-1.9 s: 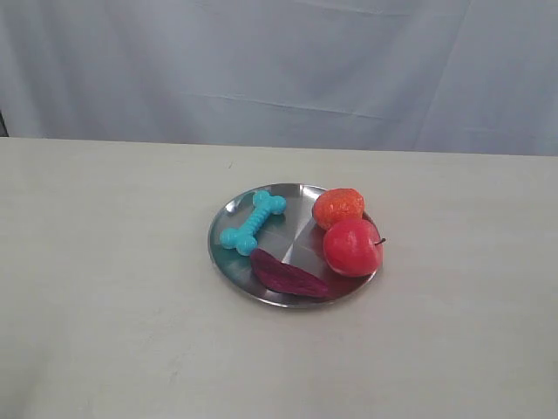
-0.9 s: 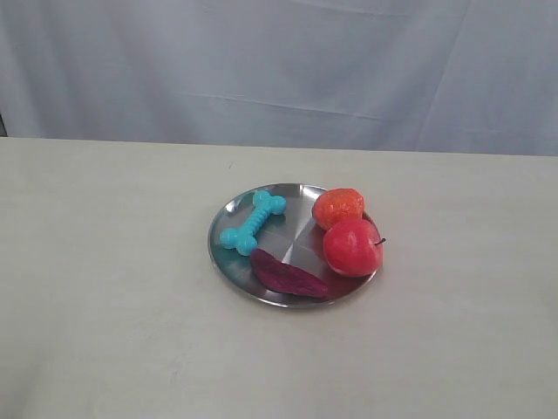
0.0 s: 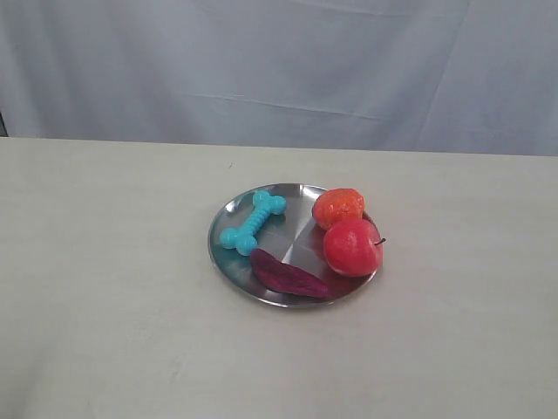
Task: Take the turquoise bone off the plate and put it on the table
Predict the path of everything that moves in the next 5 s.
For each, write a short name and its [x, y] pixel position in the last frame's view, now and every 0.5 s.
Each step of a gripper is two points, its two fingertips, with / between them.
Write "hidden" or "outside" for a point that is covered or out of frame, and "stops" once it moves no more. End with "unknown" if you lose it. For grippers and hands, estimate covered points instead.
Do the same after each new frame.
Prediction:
robot's right gripper: outside [534, 191]/[534, 191] [374, 139]/[374, 139] [279, 153]/[279, 153] [252, 183]/[252, 184] [250, 205]/[250, 205] [229, 198]/[266, 203] [227, 196]/[263, 200] [230, 197]/[266, 206] [237, 203]/[272, 212] [239, 219]/[272, 228]

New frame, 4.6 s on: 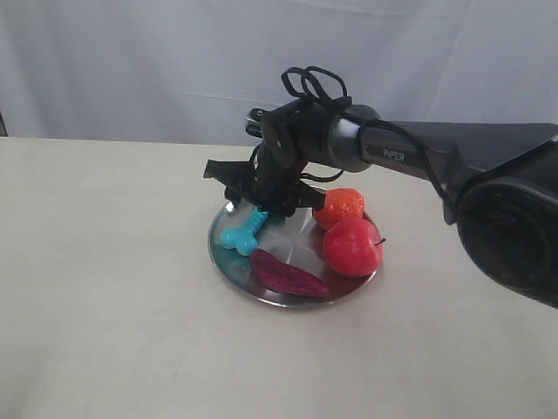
turquoise toy bone: [253, 223] [253, 223] [256, 222] [257, 217] [258, 192] [281, 162] [403, 167] [463, 197] [432, 222] [421, 240] [422, 247]
robot's right gripper: [237, 202]/[271, 212] [239, 221]/[273, 230] [248, 219]/[267, 224] [248, 219]/[268, 224] [250, 189]/[271, 193] [249, 161]/[275, 159] [383, 146]/[414, 141] [455, 186]/[485, 185] [420, 215]/[443, 215] [407, 241]/[429, 240] [411, 246]/[433, 245]

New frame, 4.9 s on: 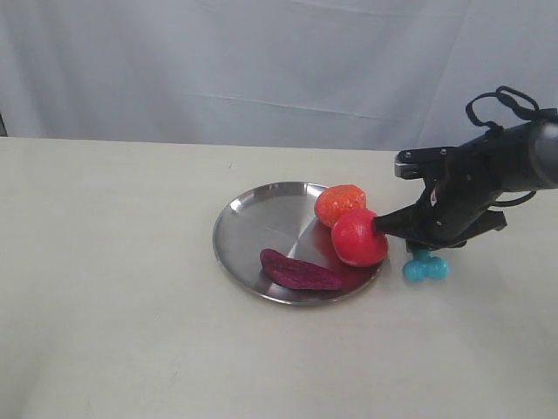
turquoise toy bone: [421, 246] [424, 251] [426, 258] [430, 263] stops
robot's right gripper: [410, 244]/[431, 243] [413, 250]/[435, 249] [415, 257]/[437, 256] [408, 259]/[448, 258] [414, 239]/[461, 239] [469, 166]/[531, 169] [518, 222]/[520, 222] [532, 220]/[532, 220] outside outside outside

